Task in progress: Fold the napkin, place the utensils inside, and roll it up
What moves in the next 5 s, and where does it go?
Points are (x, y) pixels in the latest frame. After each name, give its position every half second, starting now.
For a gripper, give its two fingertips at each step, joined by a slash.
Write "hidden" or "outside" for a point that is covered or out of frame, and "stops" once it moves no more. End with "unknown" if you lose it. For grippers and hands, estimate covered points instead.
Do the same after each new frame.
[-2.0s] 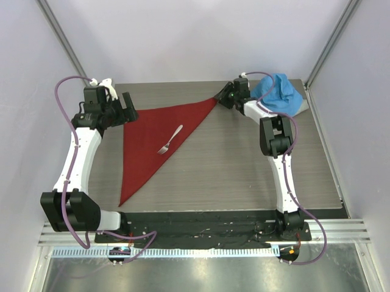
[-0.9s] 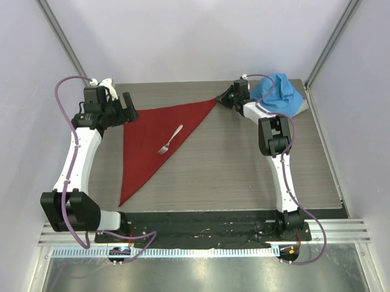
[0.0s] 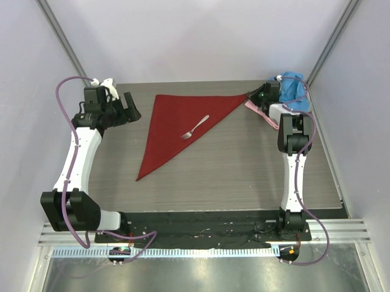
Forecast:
dark red napkin: (180, 124) (179, 124) (176, 126) stops
robot's left gripper: (122, 119)/(140, 115) (124, 123)/(142, 118) (124, 122)/(142, 117) (124, 122)/(142, 117) (125, 122)/(142, 117) (125, 122)/(143, 117) (125, 122)/(143, 116) (127, 136)/(144, 129) (134, 177)/(146, 167) (136, 183)/(143, 175) (134, 181)/(140, 173)
robot's right gripper: (246, 96)/(246, 96) (228, 88)/(228, 88) (201, 114)/(201, 114) (192, 122)/(192, 122) (185, 133)/(185, 133) (182, 134)/(182, 134) (179, 135)/(181, 136) (178, 128)/(184, 129) (191, 129)/(197, 130) stops

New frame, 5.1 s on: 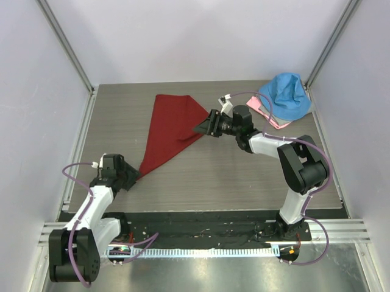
robot's left gripper: (134, 181)/(140, 173) (136, 179)/(139, 175) (140, 177)/(140, 177) (138, 167)/(138, 167) (140, 152)/(140, 152) (120, 165)/(137, 153) (91, 154)/(106, 137) (92, 153)/(106, 136) (93, 151)/(107, 134) (91, 151)/(105, 134) (89, 152)/(102, 135)
robot's right gripper: (193, 130)/(199, 131) (194, 130)/(199, 131) (194, 130)/(199, 132) (189, 139)/(195, 139) (181, 144)/(188, 140) (160, 165)/(167, 152) (145, 185)/(147, 172) (139, 180)/(140, 171) (138, 178)/(138, 177) (142, 171)/(142, 171) (154, 125)/(154, 125)

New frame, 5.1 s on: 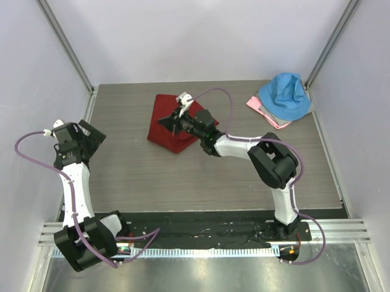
dark red napkin: (179, 123) (181, 119) (181, 119) (182, 119) (182, 119) (182, 119) (182, 119) (182, 119) (182, 119) (192, 125) (204, 133)
robot's left gripper: (89, 152)/(102, 135) (90, 153)/(102, 136) (91, 152)/(103, 135) (92, 152)/(104, 135) (92, 152)/(104, 135) (93, 152)/(105, 135) (93, 152)/(105, 135) (94, 152)/(106, 134) (95, 151)/(106, 134) (124, 150)/(138, 136) (167, 157)/(179, 147)
robot's right gripper: (158, 121)/(158, 121) (176, 107)/(176, 107) (194, 106)/(194, 106) (206, 110)/(206, 110) (210, 114)/(210, 114) (210, 118)/(220, 120) (211, 111)/(221, 112) (208, 117)/(216, 118) (212, 121)/(213, 121) (222, 135)/(222, 135) (235, 157)/(235, 157)

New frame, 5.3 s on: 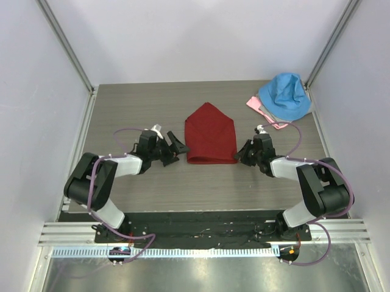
dark red napkin: (210, 137) (210, 137) (210, 137) (211, 137) (211, 137) (211, 140) (210, 142) (208, 143) (209, 143) (207, 143) (203, 145)
robot's left gripper: (178, 158)/(189, 149) (187, 153)/(195, 147) (190, 156)/(196, 152) (193, 153)/(195, 152) (195, 152)/(195, 152) (193, 157)/(193, 157) (190, 159)/(191, 159) (189, 158)/(189, 158) (189, 158)/(189, 158) (176, 157)/(187, 148) (158, 155)/(171, 146)
robot's right gripper: (236, 157)/(236, 157) (235, 157)/(236, 157) (235, 157)/(235, 157) (235, 157)/(236, 157) (234, 147)/(246, 148) (203, 164)/(213, 154) (191, 172)/(200, 159) (195, 168)/(203, 157) (202, 166)/(207, 160) (200, 166)/(200, 166) (194, 165)/(194, 165)

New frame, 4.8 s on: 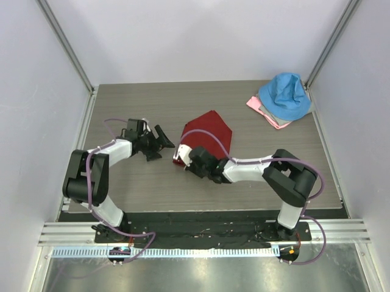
robot's left gripper: (162, 156)/(174, 146) (158, 152)/(171, 145) (164, 154)/(178, 151) (168, 156)/(182, 156) (174, 155)/(184, 154) (179, 153)/(180, 153) (179, 156)/(179, 156) (179, 159)/(179, 159) (179, 159)/(179, 159) (179, 159)/(179, 159) (172, 158)/(181, 156)
robot's right gripper: (195, 167)/(195, 167) (190, 165)/(190, 165) (193, 165)/(193, 165) (193, 164)/(193, 164) (193, 164)/(193, 164) (193, 164)/(193, 164) (193, 156)/(199, 154) (189, 170)/(198, 158) (187, 173)/(195, 159) (193, 176)/(199, 165) (194, 170)/(194, 170)

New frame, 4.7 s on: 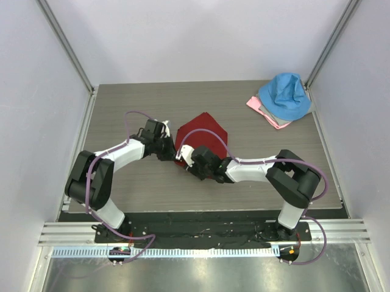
robot's left gripper: (179, 159)/(179, 159) (160, 158)/(175, 154) (154, 158)/(170, 156) (163, 160)/(178, 160) (165, 166)/(177, 167) (166, 163)/(178, 164) (169, 160)/(178, 160) (172, 159)/(177, 159) stops
robot's right gripper: (195, 172)/(198, 166) (191, 171)/(191, 171) (190, 173)/(190, 173) (191, 172)/(191, 172) (191, 172)/(191, 172) (191, 172)/(191, 172) (191, 172)/(191, 172) (191, 172)/(191, 172) (191, 171)/(191, 171) (197, 159)/(204, 153) (200, 178)/(207, 166)

